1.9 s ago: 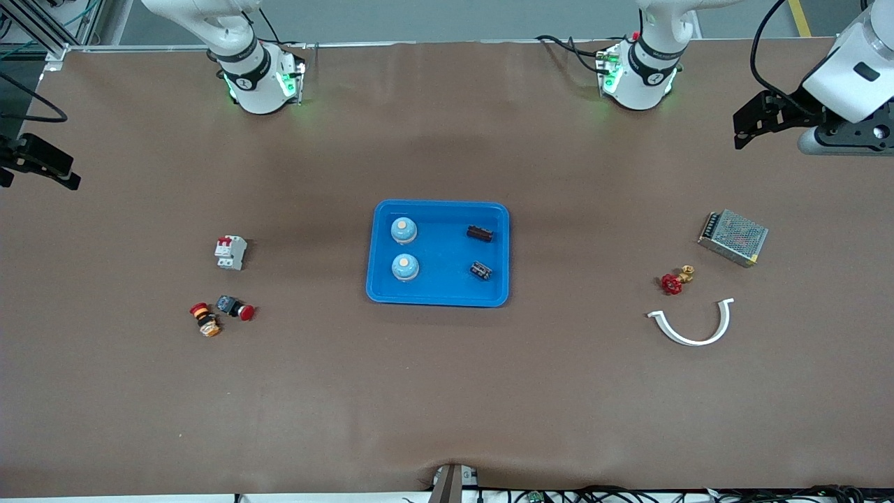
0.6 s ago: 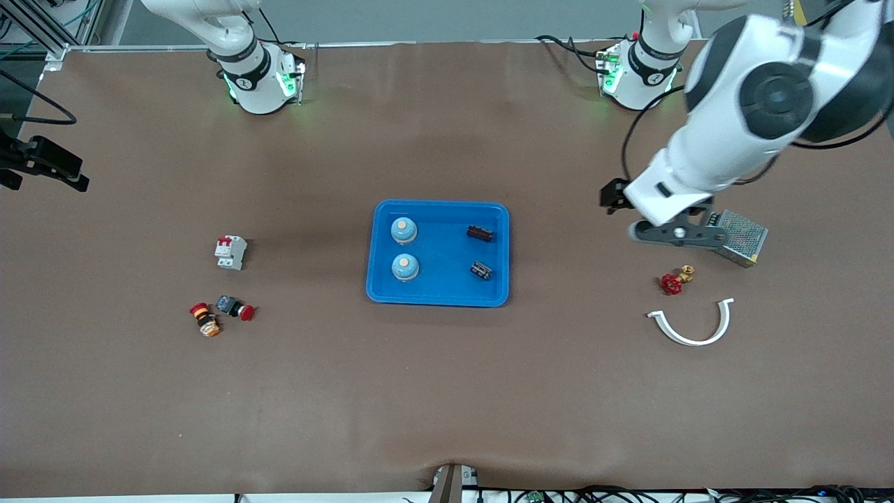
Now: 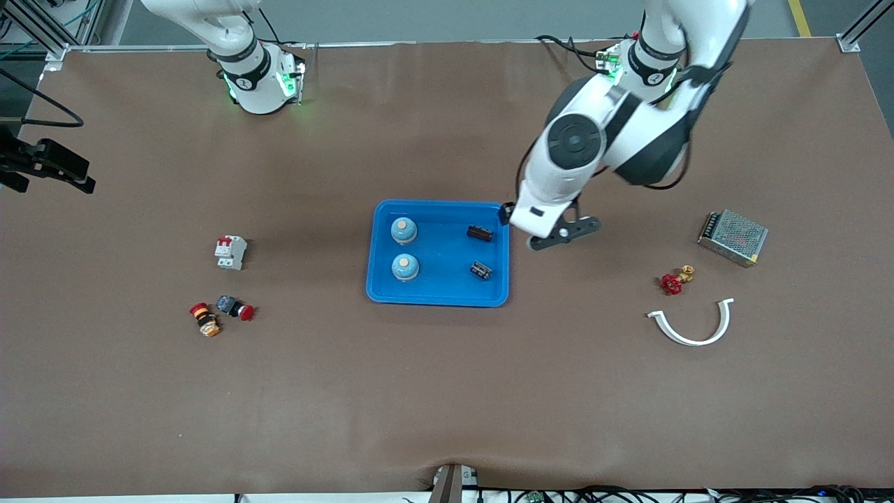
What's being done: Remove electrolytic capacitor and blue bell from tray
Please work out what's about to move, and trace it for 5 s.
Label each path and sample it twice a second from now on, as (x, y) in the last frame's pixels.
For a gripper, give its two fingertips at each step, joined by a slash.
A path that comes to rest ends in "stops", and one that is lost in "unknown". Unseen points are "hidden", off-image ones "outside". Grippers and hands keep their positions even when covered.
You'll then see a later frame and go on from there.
robot's left gripper: (515, 221)/(556, 208) (481, 233)/(507, 210) (474, 241)/(490, 215) (474, 241)/(483, 221) (476, 242)/(481, 232) (507, 247)/(514, 237) (583, 259)/(591, 249) (647, 268)/(657, 259) (660, 261)/(671, 254) (655, 255)/(665, 249) (649, 261)/(670, 248)
robot's right gripper: (30, 187)/(91, 188) (119, 197)/(178, 197) (247, 221)/(298, 225) (318, 245)/(364, 248) (359, 272)/(400, 273) (370, 276)/(409, 276) (385, 268)/(423, 268) stops

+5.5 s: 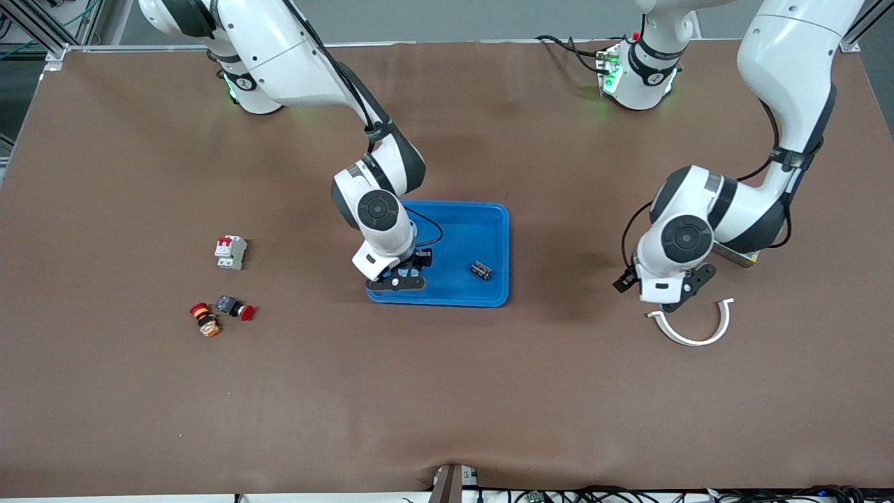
blue bell: (405, 267) (397, 267) (341, 265) (266, 265) (193, 270) (164, 273) (162, 267) (168, 262) (175, 263) (182, 265) (182, 265)
robot's left gripper: (625, 280)/(654, 254) (568, 287)/(588, 254) (513, 285)/(526, 256) (475, 272)/(485, 253) (471, 273)/(479, 258) (472, 272)/(478, 261) (473, 283)/(479, 272) (532, 290)/(540, 278) (605, 294)/(615, 284) (673, 300)/(685, 293) (692, 306)/(705, 300)
robot's right gripper: (394, 268)/(419, 268) (393, 269)/(417, 268) (346, 267)/(374, 262) (252, 266)/(282, 253) (164, 275)/(191, 257) (147, 285)/(172, 266) (148, 276)/(171, 258) (152, 271)/(175, 254) (161, 271)/(183, 254) (169, 273)/(191, 258) (169, 274)/(192, 258)

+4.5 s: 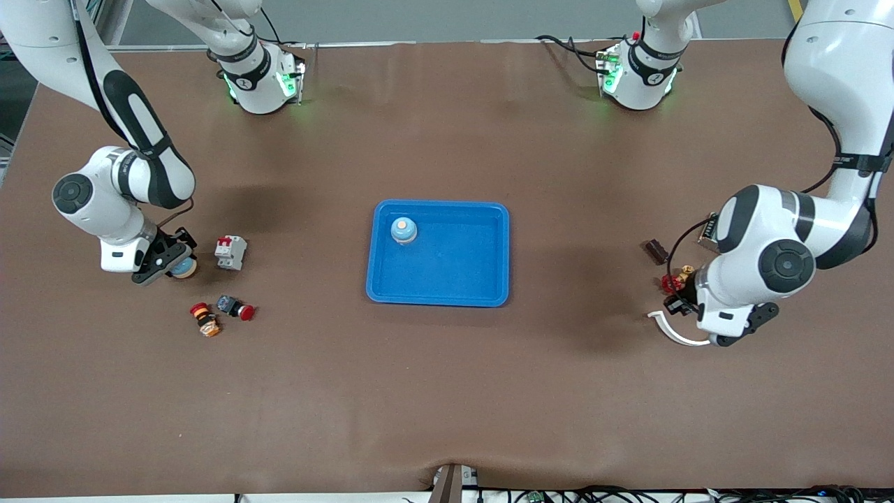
robot's left gripper: (672, 301)/(684, 293) (692, 306)/(705, 300) (686, 309)/(698, 303) (681, 315)/(710, 301) (681, 319)/(719, 302) (694, 304)/(739, 288) (696, 282)/(746, 272) (725, 249)/(780, 242) (750, 208)/(809, 203) (751, 198)/(812, 194) (751, 196)/(811, 192)
robot's right gripper: (169, 273)/(191, 258) (169, 274)/(191, 258) (163, 277)/(194, 254) (154, 271)/(187, 249) (175, 253)/(214, 237) (267, 225)/(307, 218) (327, 219)/(366, 218) (372, 219)/(410, 222) (379, 229)/(415, 232) (385, 230)/(420, 233) (387, 232)/(422, 234)

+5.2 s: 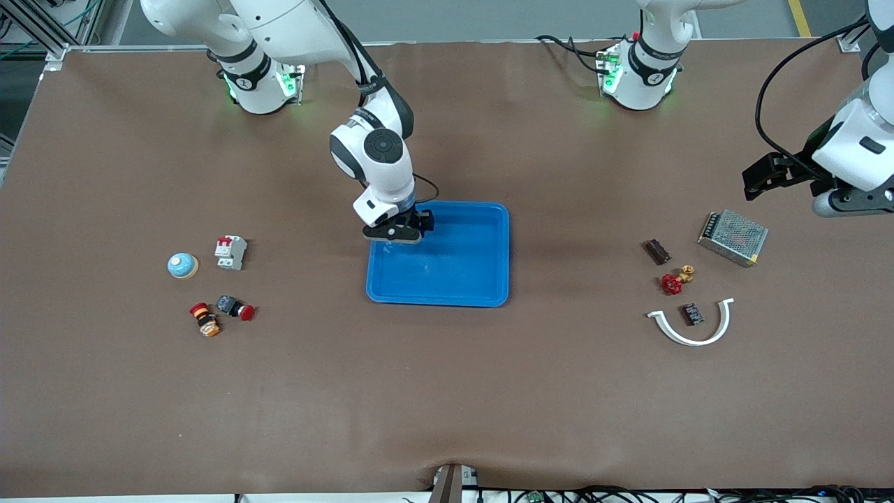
blue bell: (404, 229) (404, 229) (404, 229) (376, 235) (314, 245) (257, 256) (252, 263) (259, 263) (267, 265) stops
robot's right gripper: (387, 232)/(421, 235) (393, 234)/(416, 236) (393, 235)/(416, 236) (377, 235)/(402, 238) (297, 247)/(325, 245) (247, 260)/(275, 255) (240, 268)/(266, 262) (246, 268)/(272, 262) (255, 273)/(280, 266) (258, 273)/(283, 266) (252, 273)/(288, 264)

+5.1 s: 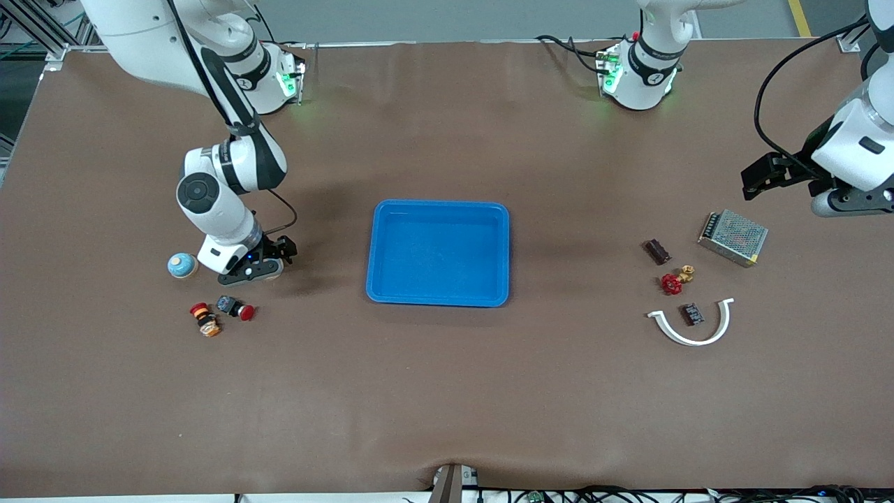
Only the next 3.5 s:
robot's right gripper: (252, 272)/(288, 262) (236, 248)/(276, 239) (185, 219)/(234, 210) (95, 203)/(154, 200) (26, 200)/(86, 204) (10, 202)/(70, 208) (9, 211)/(71, 214) (19, 204)/(79, 206)

